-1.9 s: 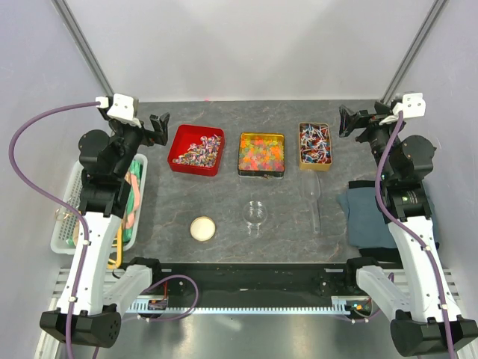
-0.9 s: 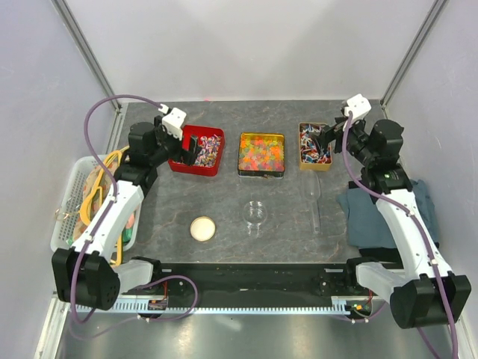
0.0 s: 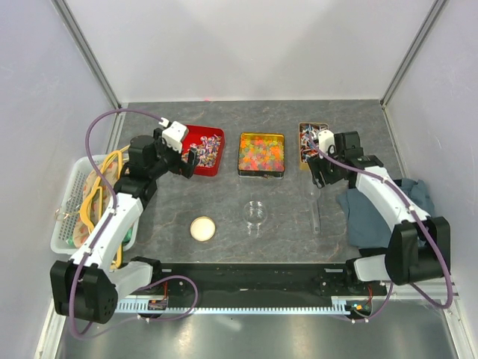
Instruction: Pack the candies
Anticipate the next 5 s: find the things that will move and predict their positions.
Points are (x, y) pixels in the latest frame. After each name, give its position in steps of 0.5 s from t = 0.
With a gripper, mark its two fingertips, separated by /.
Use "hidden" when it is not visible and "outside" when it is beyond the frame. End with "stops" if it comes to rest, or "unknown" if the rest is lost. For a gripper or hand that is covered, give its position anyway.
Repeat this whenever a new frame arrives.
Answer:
clear plastic scoop: (312, 199) (312, 199) (315, 200) (299, 178) hidden hidden hidden hidden hidden (258, 170) (256, 171)
robot's left gripper: (177, 146)/(199, 159) (175, 144)/(197, 157) (175, 145)/(198, 158) (200, 143)/(215, 161) (220, 146)/(228, 159) (232, 155)/(239, 168) (237, 155)/(242, 164) (241, 161)/(241, 161) (240, 162)/(240, 162) stops
robot's right gripper: (314, 181)/(329, 173) (316, 194)/(326, 188) (318, 192)/(318, 192) (303, 165)/(303, 165) (280, 159)/(280, 159) (264, 153)/(264, 153) (255, 156)/(255, 156) (251, 151)/(251, 151) (250, 163)/(260, 135) (265, 175)/(275, 144) (264, 186)/(269, 160)

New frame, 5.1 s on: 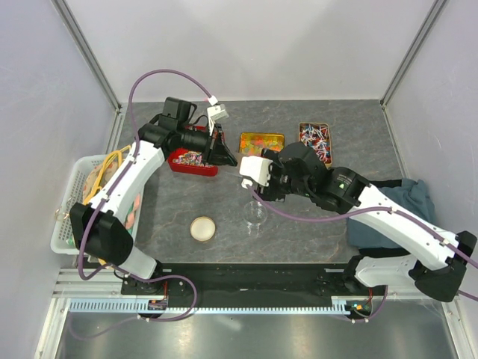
clear plastic scoop: (255, 171) (251, 173) (250, 172) (249, 172) (251, 172) (256, 170) (266, 167) (271, 166) (272, 166) (271, 165) (267, 153)
robot's left gripper: (237, 163)/(237, 163) (236, 167)/(236, 168) (234, 168)/(234, 168) (234, 167)/(234, 168) (235, 167)/(236, 172) (227, 150)/(231, 165) (194, 124)/(212, 136) (173, 131)/(192, 134) (174, 141)/(188, 142) (175, 142)/(182, 143) (177, 146)/(177, 146)
robot's right gripper: (264, 186)/(268, 161) (254, 180)/(258, 162) (253, 176)/(255, 167) (253, 176)/(255, 168) (251, 175)/(253, 167) (259, 174)/(262, 166) (269, 173)/(272, 166) (275, 169)/(279, 162) (274, 169)/(277, 162) (274, 171)/(277, 164) (270, 160)/(273, 153)

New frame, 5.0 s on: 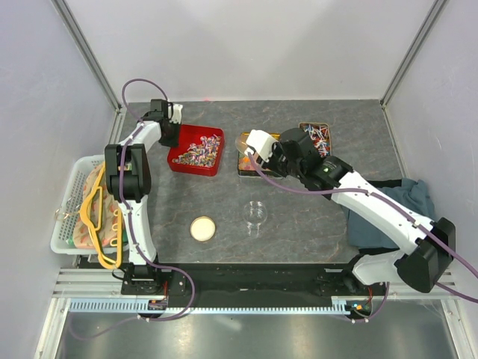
clear plastic scoop: (267, 153) (264, 150) (240, 150) (231, 144) (225, 145) (225, 151) (226, 159) (224, 162) (223, 163) (215, 169) (210, 174)
red tray of lollipops: (196, 150) (194, 152) (194, 148) (197, 147) (200, 154) (200, 158) (200, 163) (199, 164) (197, 165) (194, 164) (196, 168)
robot's left gripper: (176, 146)/(177, 146) (177, 146)/(177, 146) (183, 134)/(183, 134) (187, 132)/(187, 132) (192, 137)/(192, 137) (192, 138)/(192, 138) (194, 145)/(194, 145) (194, 147)/(194, 147) (192, 143)/(192, 143) (186, 141)/(186, 141) (186, 148)/(186, 148)
robot's right gripper: (270, 160)/(273, 153) (265, 155)/(268, 148) (253, 144)/(253, 136) (245, 141)/(242, 135) (239, 138)/(235, 133) (238, 145)/(234, 140) (237, 158)/(233, 153) (234, 164)/(230, 158) (233, 170)/(231, 163) (227, 171)/(225, 165) (216, 175)/(215, 169)

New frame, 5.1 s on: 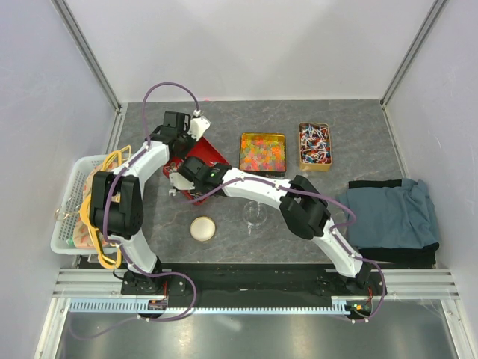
clear plastic scoop: (209, 175) (210, 174) (220, 169) (230, 169) (241, 171) (252, 173) (259, 175) (275, 185) (287, 200) (282, 203) (279, 200)
red tray of lollipops: (196, 169) (195, 171) (200, 166) (200, 163) (199, 161) (197, 158) (202, 163) (202, 165) (201, 167) (200, 170) (199, 171)
robot's right gripper: (215, 177)/(214, 171) (215, 178)/(216, 172) (217, 176)/(218, 170) (221, 175)/(223, 169) (236, 170)/(238, 164) (253, 180)/(255, 173) (260, 180)/(262, 174) (280, 192)/(281, 184) (294, 208)/(294, 201) (292, 204)/(291, 196) (292, 204)/(290, 196)

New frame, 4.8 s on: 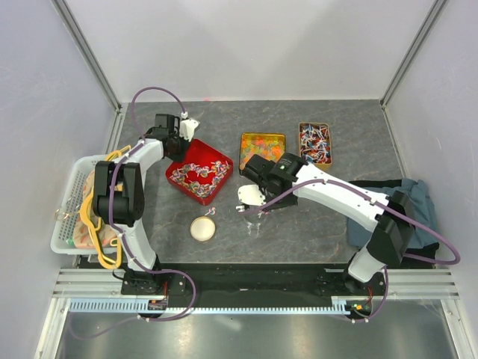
clear plastic scoop: (279, 200) (278, 199) (276, 194) (276, 194) (276, 186) (265, 170) (245, 168) (234, 167) (230, 171) (226, 175) (221, 177)
red tray of lollipops: (199, 171) (199, 171) (200, 173) (200, 174) (202, 175) (208, 175) (211, 173) (211, 171) (209, 173) (207, 176) (205, 176)
robot's left gripper: (185, 158)/(185, 158) (185, 158)/(185, 158) (186, 160)/(186, 160) (186, 160)/(186, 160) (187, 160)/(187, 160) (199, 156)/(199, 156) (202, 153)/(202, 153) (203, 149)/(203, 149) (199, 151)/(199, 151) (201, 156)/(201, 156) (199, 156)/(199, 156)
robot's right gripper: (291, 202)/(289, 195) (289, 202)/(287, 195) (280, 198)/(277, 191) (279, 199)/(276, 192) (285, 193)/(281, 186) (273, 164)/(270, 156) (252, 160)/(248, 154) (246, 167)/(241, 162) (240, 173)/(236, 167) (240, 178)/(236, 172) (230, 184)/(227, 177)

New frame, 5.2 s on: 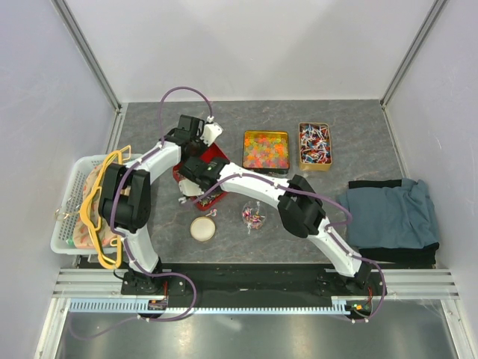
clear plastic scoop: (219, 178) (215, 177) (217, 178) (220, 178) (220, 177) (216, 179) (215, 180) (216, 179) (221, 173) (235, 162) (247, 162)
robot's right gripper: (228, 184)/(226, 178) (219, 184)/(219, 177) (219, 184)/(219, 177) (223, 181)/(223, 175) (231, 175)/(230, 169) (218, 181)/(217, 175) (216, 185)/(216, 178) (219, 185)/(220, 179) (227, 176)/(228, 170) (237, 152)/(239, 146) (252, 165)/(254, 159)

